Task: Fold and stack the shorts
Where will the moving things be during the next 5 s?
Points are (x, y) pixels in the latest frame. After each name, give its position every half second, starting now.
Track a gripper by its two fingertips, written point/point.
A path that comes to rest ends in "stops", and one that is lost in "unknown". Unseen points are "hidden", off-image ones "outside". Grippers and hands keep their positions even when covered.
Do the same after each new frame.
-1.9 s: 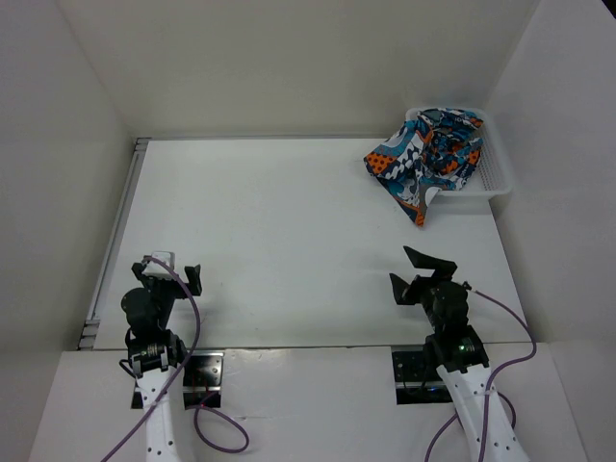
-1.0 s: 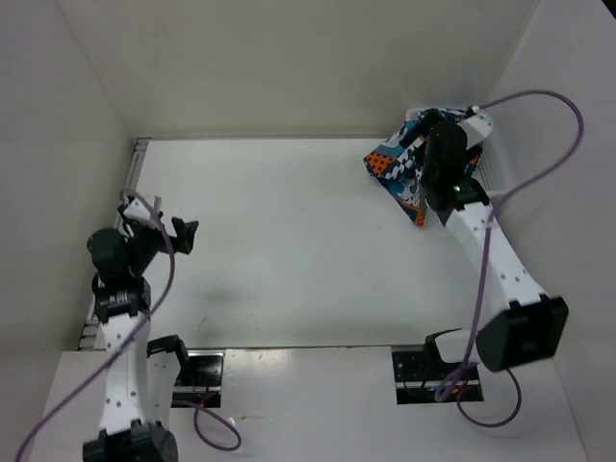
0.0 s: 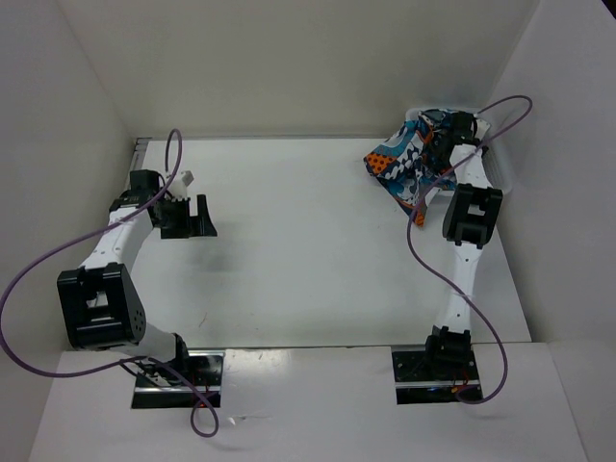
patterned teal and orange shorts: (424, 159) (424, 159) (405, 113) (294, 162) (255, 240) (250, 246) (248, 243) (244, 239) (243, 233) (225, 225) (220, 228)
robot's left gripper: (191, 235)/(216, 233) (190, 219)/(215, 218) (196, 189)/(223, 192) (189, 173)/(217, 177) (218, 214)/(244, 223) (268, 286)/(286, 305) (285, 297)/(290, 304) (263, 258)/(263, 258) (241, 239)/(241, 239) (184, 158)/(184, 158) (197, 164)/(197, 164)
robot's right gripper: (445, 161)/(465, 172) (453, 150)/(453, 150) (421, 48)/(421, 48) (321, 40)/(334, 45) (320, 166)/(352, 167) (347, 158)/(375, 168) (348, 164)/(374, 174) (312, 163)/(335, 170) (291, 185)/(310, 198) (306, 162)/(327, 175) (289, 157)/(309, 171)

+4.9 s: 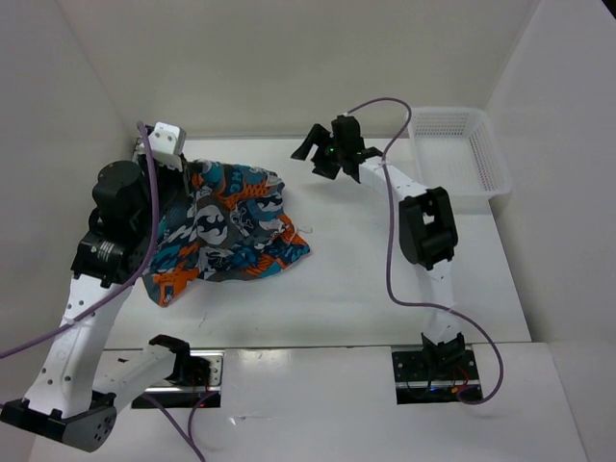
patterned teal and orange shorts: (219, 227) (221, 233) (221, 236) (230, 224) (262, 141) (264, 122) (310, 170) (365, 217) (364, 230) (367, 229) (374, 226)
robot's left gripper: (196, 163)/(196, 163) (206, 176)/(206, 176) (206, 181)/(206, 181) (198, 174)/(198, 174) (174, 81)/(174, 81) (161, 80)/(161, 80) (105, 20)/(105, 20) (262, 222)/(283, 240) (312, 249)/(322, 271) (327, 248)/(340, 271) (338, 260)/(346, 283)
robot's right gripper: (292, 158)/(312, 171) (267, 180)/(287, 192) (268, 193)/(277, 200) (274, 181)/(274, 181) (332, 61)/(332, 61) (337, 100)/(337, 100) (377, 94)/(377, 94) (336, 135)/(336, 135) (356, 153)/(356, 153) (360, 138)/(360, 138) (380, 133)/(380, 133)

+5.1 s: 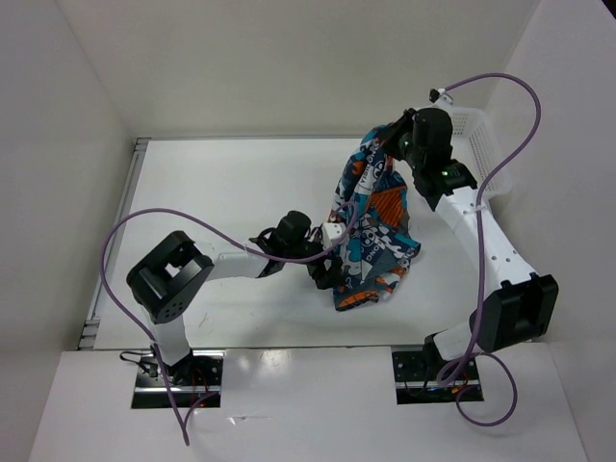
patterned teal and orange shorts: (374, 225) (375, 223) (372, 218) (306, 157) (284, 191) (268, 184) (267, 137) (277, 193) (242, 249) (246, 246) (244, 233)
robot's left gripper: (337, 260)/(346, 284) (337, 261)/(345, 278) (342, 260)/(342, 260) (210, 79)/(210, 79) (188, 156)/(188, 156) (203, 182)/(203, 182) (149, 59)/(149, 59) (174, 195)/(174, 195) (189, 228)/(189, 228) (204, 214)/(204, 214) (195, 188)/(195, 188)
robot's right gripper: (380, 132)/(380, 132) (376, 131)/(376, 131) (378, 130)/(378, 130) (372, 70)/(372, 70) (346, 148)/(346, 148) (330, 163)/(330, 163) (343, 72)/(343, 72) (328, 208)/(328, 208) (330, 265)/(330, 265) (333, 239)/(333, 239) (321, 218)/(321, 218)

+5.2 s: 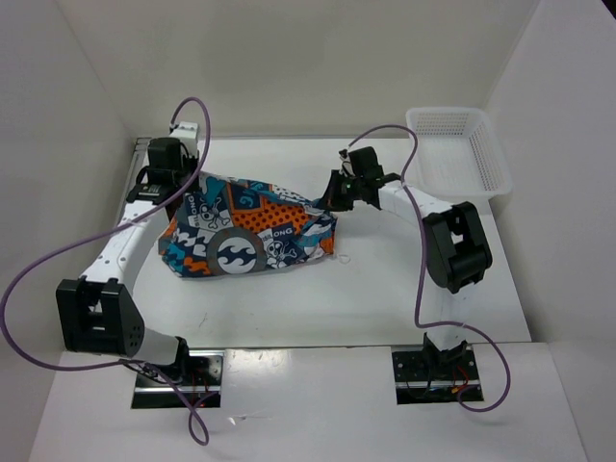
patterned teal and orange shorts: (243, 227) (253, 219) (272, 216) (276, 215) (275, 217) (276, 222) (292, 231) stops
robot's left gripper: (192, 175)/(192, 175) (182, 164)/(199, 165) (175, 179)/(200, 180) (194, 235)/(217, 235) (212, 252)/(212, 252) (204, 256)/(204, 256) (206, 205)/(221, 205) (238, 193)/(252, 195) (235, 189)/(248, 191) (242, 196)/(244, 197) (243, 175)/(243, 175)
robot's right gripper: (318, 209)/(318, 209) (326, 200)/(336, 205) (345, 190)/(371, 204) (349, 233)/(373, 249) (342, 233)/(355, 243) (354, 239)/(354, 239) (377, 246)/(377, 246) stops

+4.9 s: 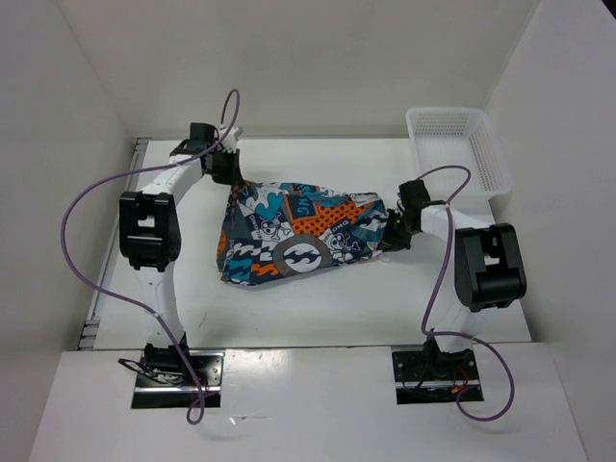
patterned teal and orange shorts: (294, 229) (294, 222) (294, 219) (294, 219) (294, 219) (296, 219) (300, 220) (303, 220) (312, 216) (325, 214) (316, 221)
robot's left gripper: (244, 183)/(244, 183) (237, 155)/(237, 155) (221, 172)/(237, 174) (215, 219)/(232, 220) (224, 232)/(224, 232) (223, 225)/(231, 226) (306, 208)/(316, 213) (309, 227)/(318, 233) (244, 191)/(259, 194) (254, 220)/(270, 224) (276, 220)/(279, 221)
robot's right gripper: (380, 249)/(380, 249) (376, 245)/(379, 247) (366, 237)/(385, 246) (365, 233)/(382, 248) (370, 241)/(370, 241) (376, 237)/(376, 237) (384, 225)/(384, 225) (387, 218)/(387, 218) (394, 205)/(394, 205) (397, 175)/(397, 175) (298, 227)/(298, 227)

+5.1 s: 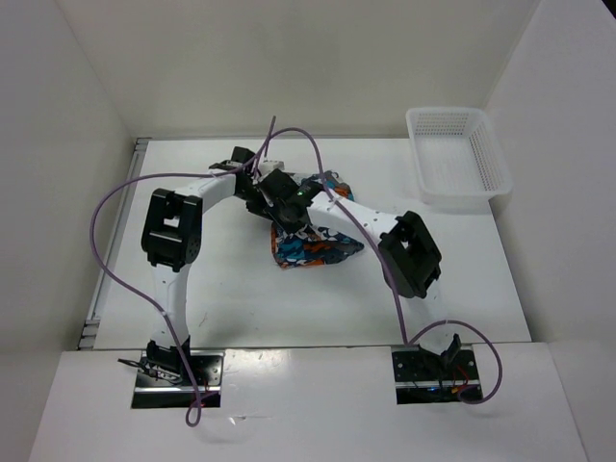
robot's left gripper: (276, 220)/(279, 221) (243, 211)/(257, 212) (273, 191)/(288, 197) (285, 201)/(288, 202) (284, 189)/(288, 191) (275, 181)/(290, 187) (284, 239)/(293, 243) (276, 246)/(278, 247) (273, 246)/(276, 247) (273, 243)/(275, 245) (268, 247)/(272, 248)
robot's right gripper: (294, 227)/(294, 227) (267, 239)/(289, 220) (307, 211)/(318, 208) (321, 250)/(321, 250) (322, 254)/(322, 254) (339, 223)/(341, 223) (348, 242)/(348, 242) (350, 249)/(350, 249) (340, 160)/(340, 160) (326, 191)/(326, 191) (319, 184)/(319, 184)

